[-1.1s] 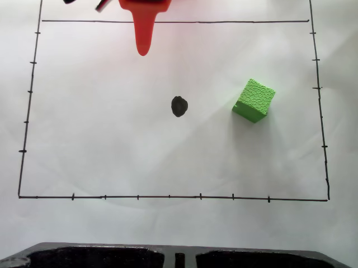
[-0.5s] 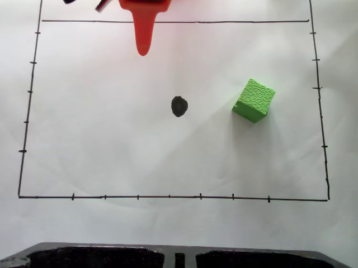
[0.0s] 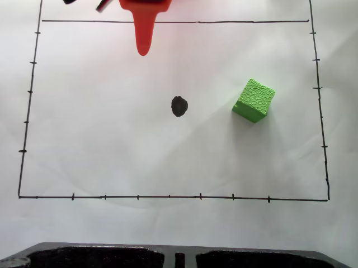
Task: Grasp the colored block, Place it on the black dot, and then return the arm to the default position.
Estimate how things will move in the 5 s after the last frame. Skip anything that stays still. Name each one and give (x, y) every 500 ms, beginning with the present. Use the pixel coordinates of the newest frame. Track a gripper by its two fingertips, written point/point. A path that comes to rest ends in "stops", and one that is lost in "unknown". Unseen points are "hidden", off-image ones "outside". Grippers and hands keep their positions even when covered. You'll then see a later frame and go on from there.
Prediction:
green textured cube: (254, 100) (254, 100) (254, 100) (254, 100) (254, 100) (254, 100) (254, 100) (254, 99) (255, 95) (248, 86) (216, 87)
orange robot gripper: (143, 55)/(143, 51) (153, 51)/(153, 47) (193, 51)/(193, 47) (242, 71)/(241, 60) (233, 110)/(251, 72) (247, 122)/(267, 81) (247, 129)/(266, 85) (249, 128)/(264, 88) (252, 114)/(262, 87) (247, 107)/(252, 77) (215, 110)/(211, 80)

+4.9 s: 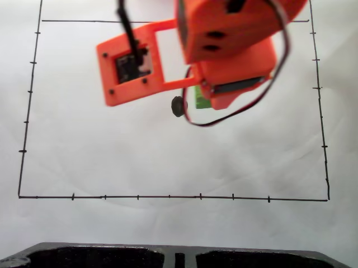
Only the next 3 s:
green textured cube: (216, 87) hidden hidden (183, 102) stops
orange robot gripper: (219, 109)/(215, 78) (200, 115)/(194, 86) (191, 121)/(182, 91) (200, 132)/(179, 90) (217, 130)/(175, 71) (186, 75)/(154, 30) (158, 51)/(157, 45)

